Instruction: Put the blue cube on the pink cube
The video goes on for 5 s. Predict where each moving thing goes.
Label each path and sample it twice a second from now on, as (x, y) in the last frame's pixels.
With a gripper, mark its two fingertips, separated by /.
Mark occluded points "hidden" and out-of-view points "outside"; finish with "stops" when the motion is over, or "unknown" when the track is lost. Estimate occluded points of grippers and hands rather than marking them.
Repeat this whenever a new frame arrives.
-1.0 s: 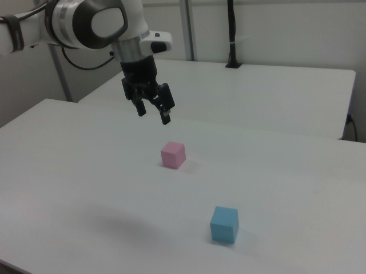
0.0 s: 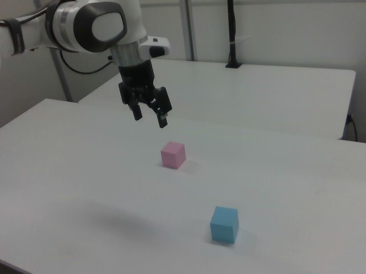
blue cube: (225, 225) (225, 225) (225, 225) (225, 225) (225, 225) (223, 218) (208, 175) (193, 136) (179, 137) (165, 139) (167, 139)
gripper: (163, 126)/(140, 119) (164, 133)/(141, 126) (172, 139)/(149, 133) (203, 163)/(176, 159) (229, 201)/(200, 198) (242, 228)/(213, 225) (228, 202)/(211, 200) (201, 133)/(184, 131) (171, 130)/(156, 129) (172, 140)/(158, 138) (174, 141)/(160, 140)

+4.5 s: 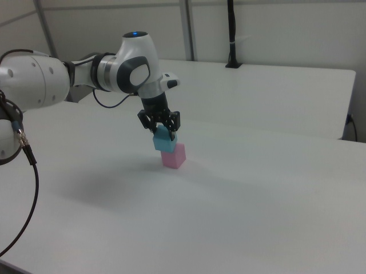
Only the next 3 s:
blue cube: (165, 139) (167, 139) (170, 140) stops
gripper: (172, 140)/(158, 139) (174, 141)/(160, 140) (179, 141)/(165, 140) (178, 141)/(165, 140) (179, 142)/(166, 140) (179, 143)/(166, 140) (181, 141)/(160, 137)

